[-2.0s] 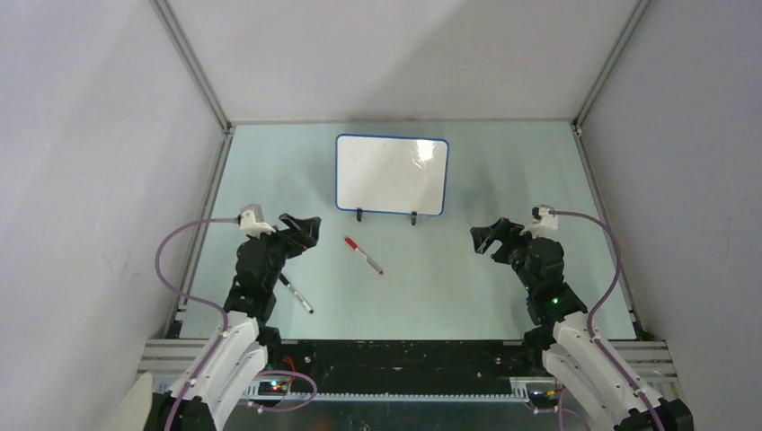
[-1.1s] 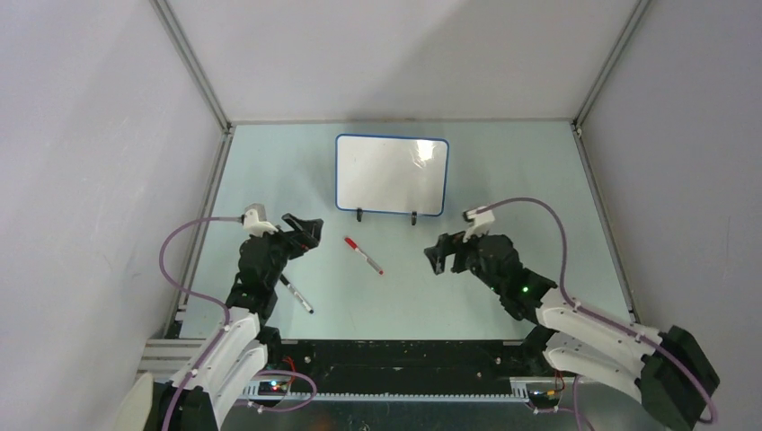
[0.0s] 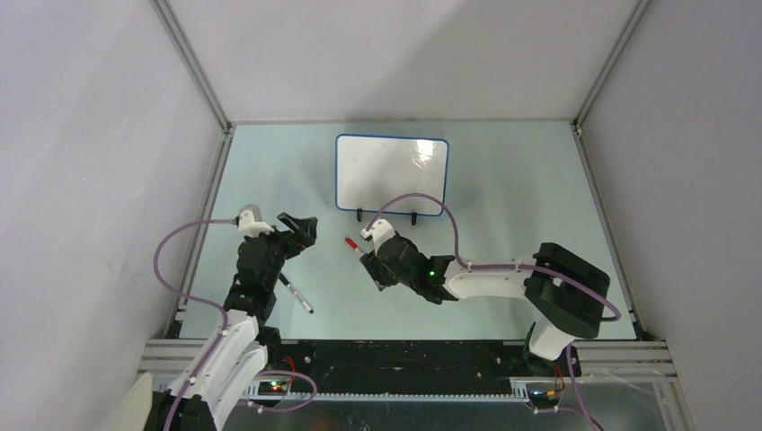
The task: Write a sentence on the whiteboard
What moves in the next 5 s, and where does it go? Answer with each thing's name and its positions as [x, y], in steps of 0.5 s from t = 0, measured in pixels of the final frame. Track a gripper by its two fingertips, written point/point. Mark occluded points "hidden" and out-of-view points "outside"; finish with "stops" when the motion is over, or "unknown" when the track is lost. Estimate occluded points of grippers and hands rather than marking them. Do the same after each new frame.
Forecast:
red marker with white barrel: [366, 257] [366, 257] [367, 252] [369, 246] [369, 242] [367, 239] [373, 224] stops
red marker cap: [350, 243] [350, 243] [352, 236] [354, 230] [355, 226] [355, 222] [356, 207] stops
robot's left gripper: [290, 230]/[313, 219] [291, 230]/[313, 219] [296, 230]/[319, 218] [337, 229]/[349, 219] [351, 227]/[356, 220] [358, 221]/[358, 221] [359, 205]/[359, 205] stops
robot's right gripper: [372, 272]/[389, 258] [373, 277]/[383, 269] [383, 270]/[383, 270] [385, 262]/[385, 262] [382, 260]/[382, 260] [375, 268]/[393, 254] [383, 251]/[405, 237] [376, 222]/[396, 214] [362, 217]/[377, 211] [361, 217]/[369, 214] [361, 216]/[371, 214]

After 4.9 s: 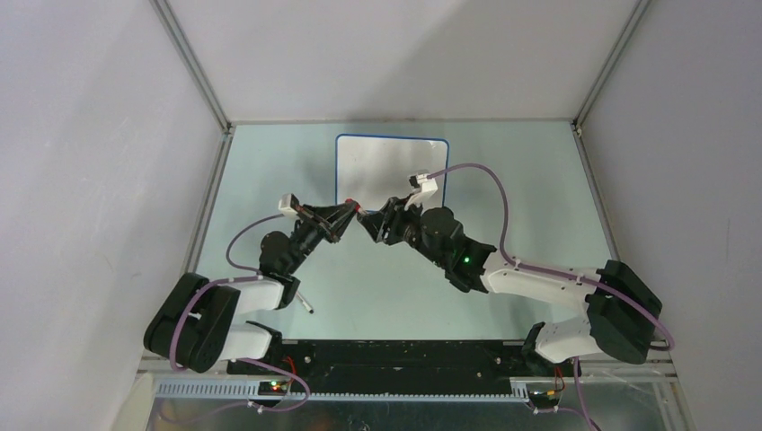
red marker with white barrel: [371, 218] [371, 218] [371, 220] [389, 225] [432, 231] [441, 244] stops
red marker cap: [352, 204] [352, 204] [349, 204] [340, 208] [324, 215] hidden [294, 258] [295, 262] [302, 255] stops
robot's left gripper: [356, 202]/[356, 202] [356, 202]/[356, 202] [355, 203]/[355, 203] [328, 199]/[328, 199] [325, 214]/[325, 214] [286, 241]/[286, 241] [290, 258]/[291, 257] [289, 260]/[293, 257] [285, 254]/[307, 238] [293, 224]/[318, 214] [287, 185]/[312, 176]
robot's right gripper: [360, 216]/[372, 214] [360, 218]/[368, 216] [364, 216]/[366, 215] [386, 227]/[387, 227] [431, 226]/[432, 226] [437, 243]/[439, 243] stops

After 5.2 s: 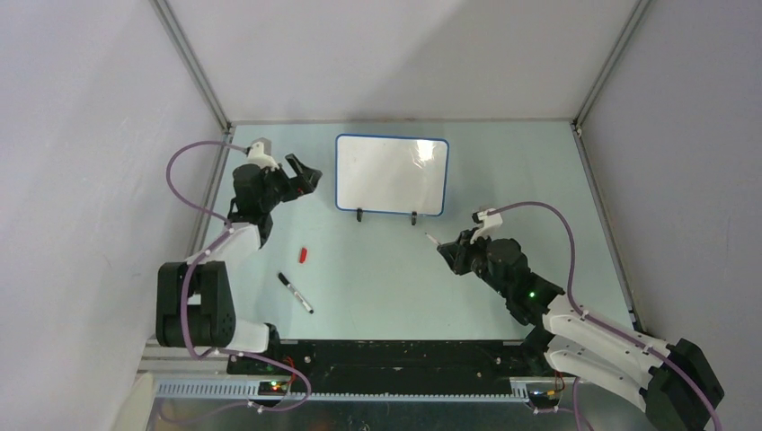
blue-framed whiteboard: [392, 175] [392, 175] [392, 175] [395, 176] [399, 178] [400, 179] [402, 179] [404, 182] [408, 198] [414, 214] [414, 217]
robot's left gripper: [294, 179]/[318, 172] [308, 168]/[327, 166] [324, 160]/[336, 158] [339, 159]/[344, 158] [346, 181]/[349, 181] [347, 172]/[354, 172] [353, 158]/[354, 158] [353, 160]/[353, 160] [360, 181]/[360, 181] [365, 199]/[365, 199] [366, 204]/[368, 205]

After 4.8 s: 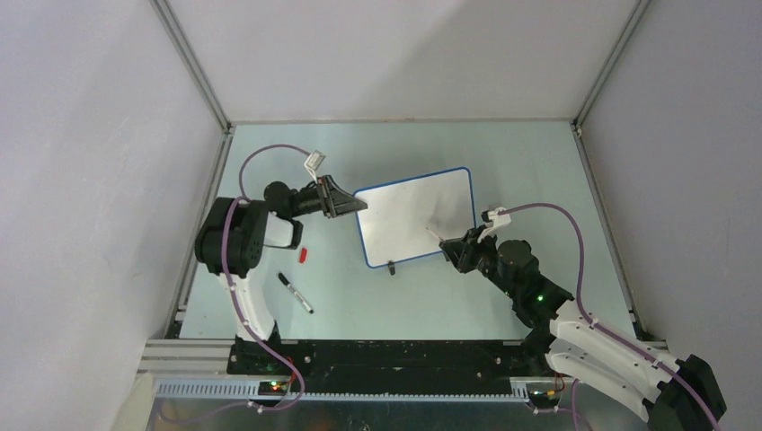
red marker with white barrel: [444, 243] [444, 243] [444, 243] [444, 243] [445, 244] [444, 244] [444, 244] [444, 244] [442, 241] [430, 230] [419, 219]
robot's left gripper: [367, 203]/[367, 203] [358, 199]/[369, 204] [342, 202]/[362, 206] [327, 192]/[351, 190] [327, 203]/[349, 205] [337, 201]/[356, 208] [346, 200]/[363, 209] [345, 203]/[363, 212] [352, 201]/[368, 208] [357, 200]/[370, 206] [361, 202]/[368, 206]
robot's right gripper: [442, 242]/[444, 241] [443, 242]/[444, 242] [443, 242]/[444, 242] [443, 242]/[444, 242] [444, 243]/[445, 243] [443, 243]/[445, 243] [443, 242]/[445, 242] [443, 242]/[445, 242] [442, 242]/[444, 242] [429, 230]/[431, 229] [412, 209]/[413, 208]

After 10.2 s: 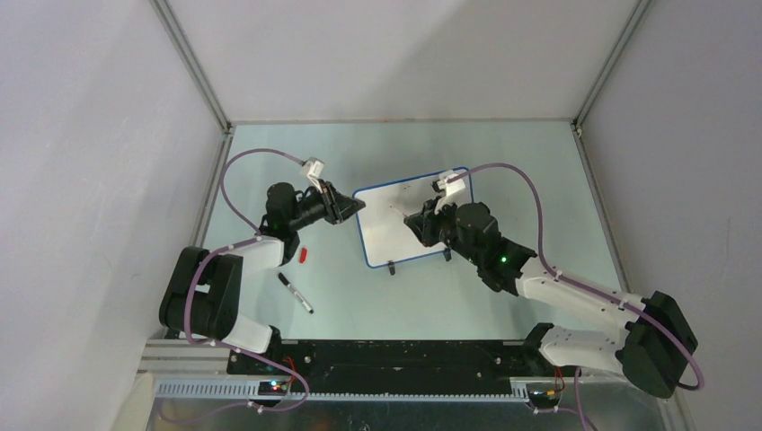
red marker with white barrel: [408, 219] [411, 212] [414, 211] [407, 200] [406, 203] [402, 207] [395, 211] [388, 210] [385, 209] stops
robot's right gripper: [407, 218]/[408, 217] [409, 211]/[411, 211] [413, 210]/[415, 210] [406, 200]/[407, 199] [406, 202]/[408, 201] [400, 207]/[402, 206] [392, 212]/[393, 211] [385, 209]/[387, 208] [383, 208]/[384, 207] stops

